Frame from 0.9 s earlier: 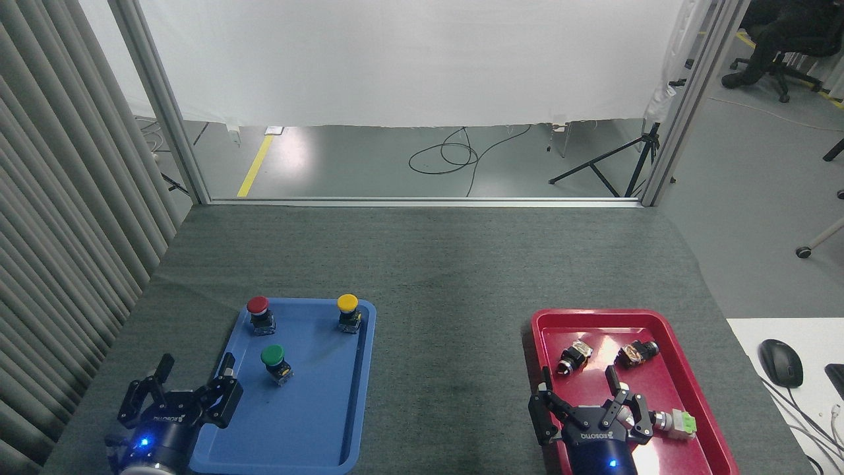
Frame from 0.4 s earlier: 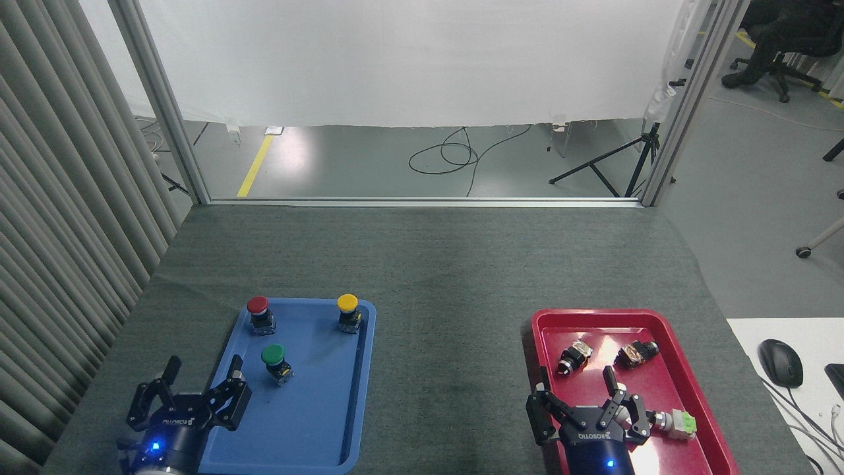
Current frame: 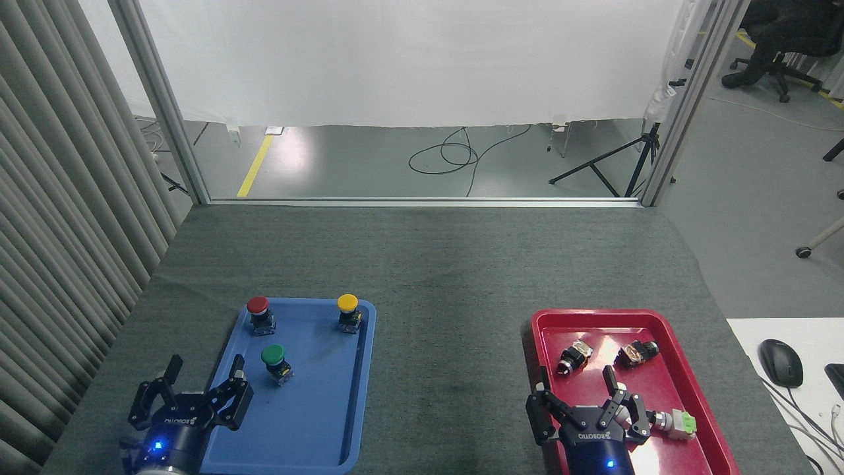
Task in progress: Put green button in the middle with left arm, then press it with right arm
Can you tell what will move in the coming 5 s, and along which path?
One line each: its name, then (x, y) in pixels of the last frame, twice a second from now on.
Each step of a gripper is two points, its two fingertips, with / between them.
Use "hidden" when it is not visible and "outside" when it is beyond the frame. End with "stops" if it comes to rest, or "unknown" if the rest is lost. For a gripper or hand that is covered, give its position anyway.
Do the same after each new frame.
robot's left gripper: (178, 353)/(235, 351) (181, 352)/(237, 350) (187, 352)/(243, 353) (192, 354)/(248, 355) (219, 360)/(272, 364) (226, 369)/(277, 373) (230, 360)/(280, 363) (239, 365)/(288, 368) (258, 363)/(298, 362) (258, 362)/(295, 360) (271, 358)/(287, 357)

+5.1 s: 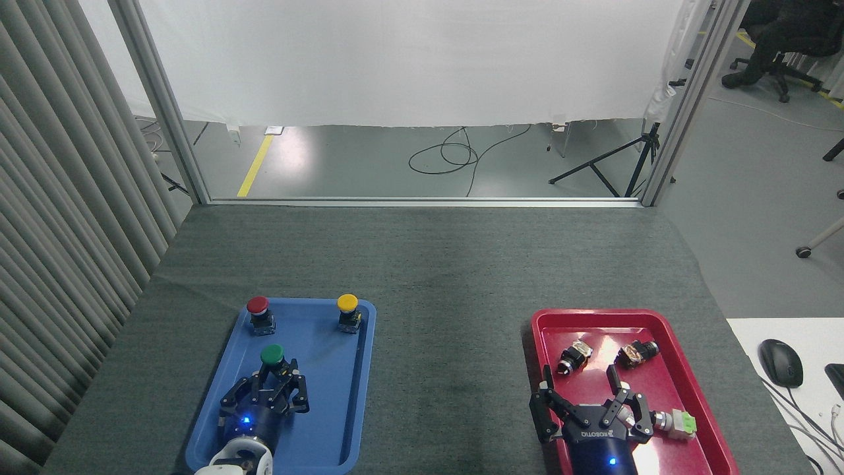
green push button: (276, 364) (327, 357) (421, 370) (435, 387) stops
robot's left gripper: (273, 357)/(286, 357) (311, 333)/(318, 334) (428, 360)/(435, 364) (434, 376)/(444, 383) (420, 371)/(462, 398) (361, 348)/(409, 370) (220, 366)/(274, 368) (198, 368)/(254, 366) (189, 369)/(245, 366) stops
robot's right gripper: (608, 367)/(549, 368) (609, 369)/(550, 370) (613, 370)/(554, 370) (613, 374)/(555, 374) (609, 375)/(551, 375) (577, 368)/(555, 370) (533, 368)/(533, 368) (458, 365)/(458, 365) (439, 384)/(439, 384) (534, 349)/(479, 358) (617, 381)/(560, 380)

